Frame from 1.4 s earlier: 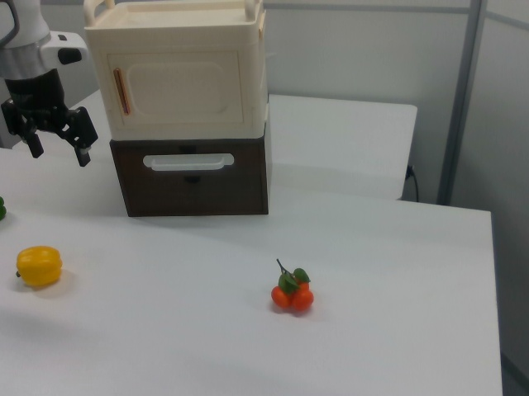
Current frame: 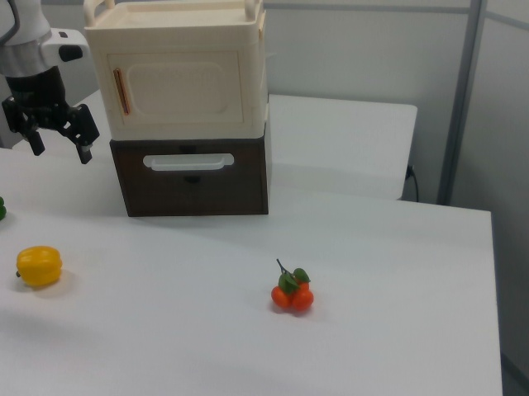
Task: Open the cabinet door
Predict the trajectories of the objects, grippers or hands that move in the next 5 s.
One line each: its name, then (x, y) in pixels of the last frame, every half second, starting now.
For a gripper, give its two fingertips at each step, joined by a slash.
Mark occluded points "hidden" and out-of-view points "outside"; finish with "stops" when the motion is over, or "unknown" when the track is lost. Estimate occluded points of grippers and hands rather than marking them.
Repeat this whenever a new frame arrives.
cream cabinet door with copper handle: (178, 89) (178, 89) (178, 89) (178, 89) (178, 89) (178, 89) (178, 89) (177, 90) (177, 95) (181, 100) (184, 105)
gripper: (85, 163)/(42, 155) (91, 135)/(48, 127) (112, 91)/(79, 83) (124, 86)/(98, 80) (131, 81)/(106, 79) (125, 80)/(114, 80) (124, 80)/(117, 80) (123, 83)/(115, 84) (124, 95)/(114, 96) (147, 120)/(108, 118) (153, 139)/(112, 132)

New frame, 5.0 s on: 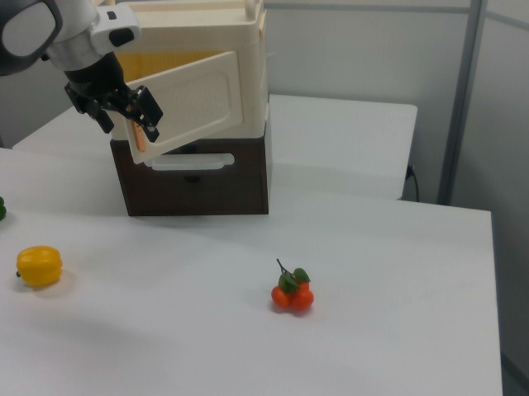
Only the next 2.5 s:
cream cabinet door with copper handle: (184, 106) (189, 108) (194, 110) (204, 113) (211, 114) (217, 116)
gripper: (153, 139)/(112, 132) (152, 138)/(117, 124) (172, 142)/(139, 126) (191, 154)/(159, 136) (208, 157)/(176, 139) (184, 163)/(151, 145)

